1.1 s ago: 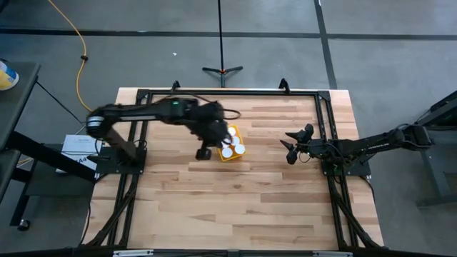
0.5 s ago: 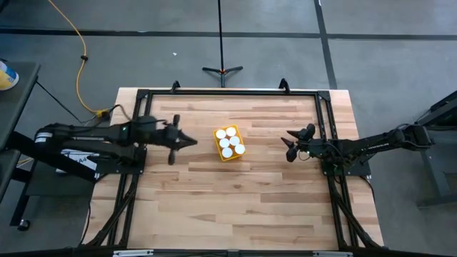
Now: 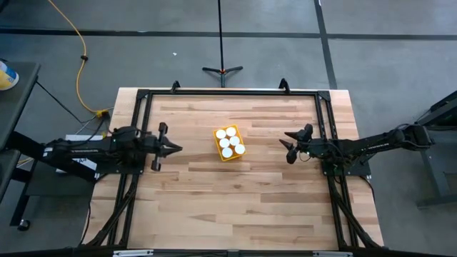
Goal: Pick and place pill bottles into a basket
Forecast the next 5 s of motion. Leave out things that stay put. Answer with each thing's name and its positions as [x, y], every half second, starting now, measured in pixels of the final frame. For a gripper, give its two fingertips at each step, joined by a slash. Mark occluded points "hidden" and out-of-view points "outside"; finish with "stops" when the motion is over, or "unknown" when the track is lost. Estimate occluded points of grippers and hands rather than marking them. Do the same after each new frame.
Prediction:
robot's right gripper: [280, 140]/[284, 133] [276, 141]/[278, 133] [277, 138]/[277, 138] [287, 144]/[287, 144] [291, 151]/[291, 151] [289, 146]/[289, 146] [287, 137]/[287, 137] stops

